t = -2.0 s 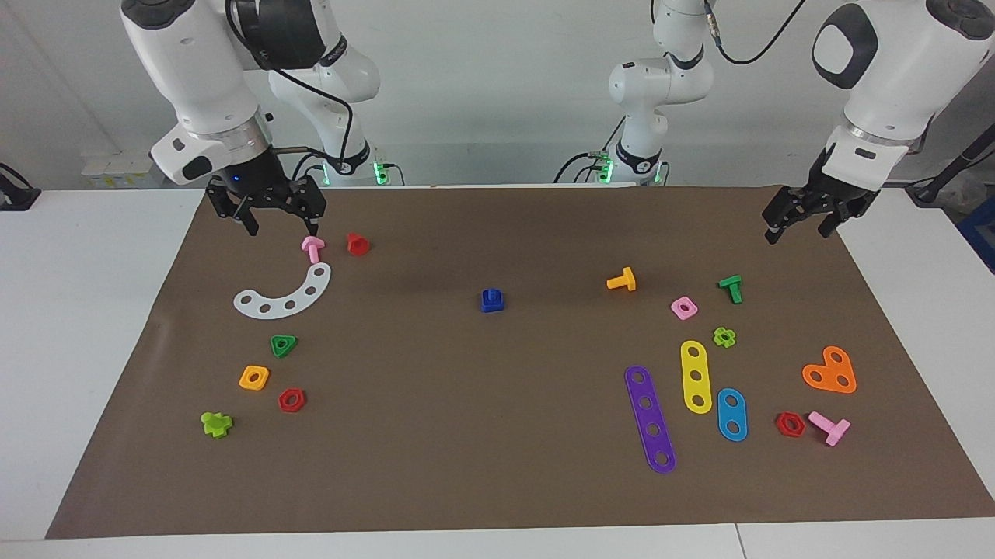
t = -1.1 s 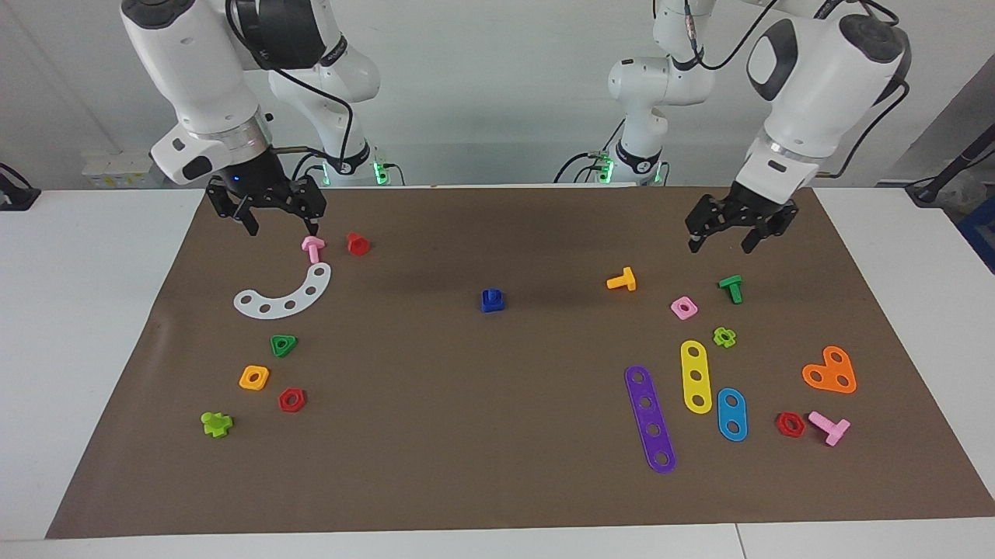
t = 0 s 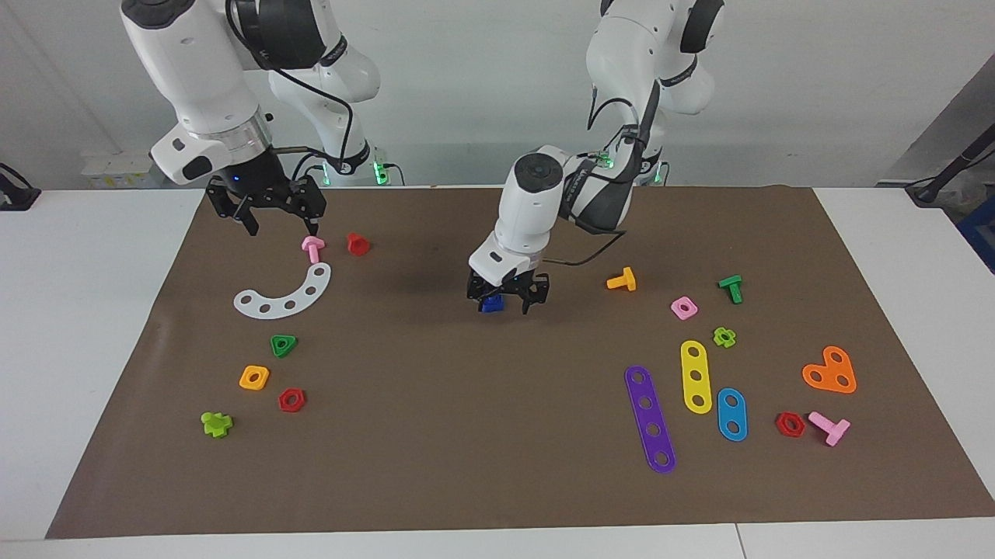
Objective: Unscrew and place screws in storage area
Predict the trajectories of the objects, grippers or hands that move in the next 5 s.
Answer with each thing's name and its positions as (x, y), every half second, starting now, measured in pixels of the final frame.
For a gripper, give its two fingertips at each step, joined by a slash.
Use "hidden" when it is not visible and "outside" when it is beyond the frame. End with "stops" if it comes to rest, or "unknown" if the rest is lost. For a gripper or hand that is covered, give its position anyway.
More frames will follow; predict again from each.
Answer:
blue square nut: (491, 298) (491, 298) (490, 298) (491, 300) (491, 300) (490, 301) (490, 301) (491, 299) (495, 298) (541, 310) (638, 339)
robot's left gripper: (482, 308)/(523, 310) (473, 302)/(509, 306) (479, 302)/(502, 304) (481, 303)/(503, 305) (481, 302)/(503, 305) (477, 301)/(507, 305) (478, 302)/(504, 305) (482, 302)/(501, 305) (481, 298)/(500, 300) (522, 314)/(544, 313) (649, 338)/(670, 336)
robot's right gripper: (256, 231)/(312, 231) (256, 231)/(312, 231) (256, 231)/(312, 231) (256, 231)/(312, 231) (256, 231)/(312, 231) (256, 231)/(312, 231) (256, 231)/(312, 231) (256, 231)/(312, 231) (259, 230)/(315, 231) (254, 230)/(309, 231) (313, 245)/(367, 244)

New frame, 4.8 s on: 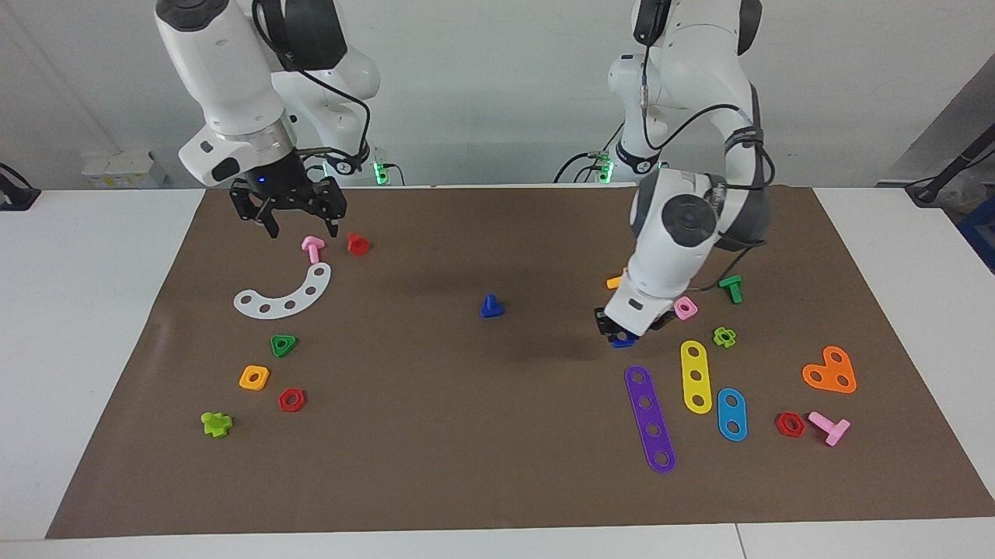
blue square nut: (622, 339) (663, 339) (661, 334) stops
blue triangular-head screw: (491, 307) (491, 307) (491, 307) (491, 307) (491, 307) (491, 307) (468, 312) (418, 321) (350, 335) (323, 345) (320, 346)
robot's left gripper: (609, 337)/(631, 335) (659, 337)/(679, 336) (654, 331)/(673, 331) (651, 336)/(670, 335) (648, 339)/(690, 336) (753, 304)/(796, 300) (794, 253)/(844, 250) (775, 232)/(829, 230) (768, 233)/(822, 230) (767, 238)/(821, 235) (768, 242)/(822, 239)
robot's right gripper: (276, 233)/(331, 233) (374, 272)/(425, 271) (450, 302)/(496, 300) (473, 313)/(516, 310) (474, 309)/(511, 306) (483, 306)/(502, 305) (474, 308)/(482, 308) (404, 317)/(412, 318) (332, 331)/(341, 332) (311, 342)/(319, 344) (311, 343)/(319, 344)

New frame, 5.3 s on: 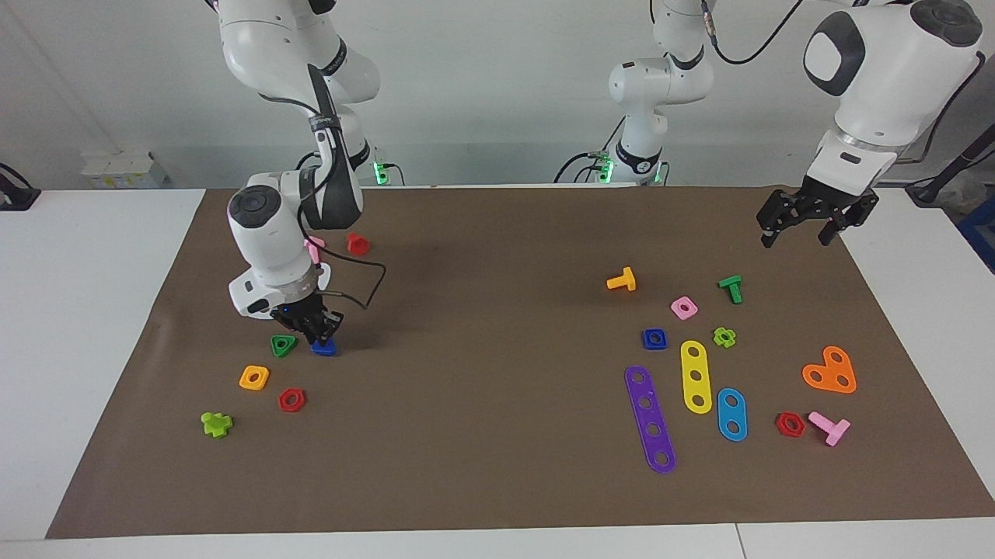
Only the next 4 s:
robot's right gripper: (314, 341)/(322, 343) (302, 333)/(329, 337) (260, 297)/(312, 301) (236, 266)/(294, 265) (233, 233)/(293, 232) (240, 222)/(299, 221) (242, 222)/(301, 221) (252, 222)/(309, 220) (250, 222)/(308, 219)

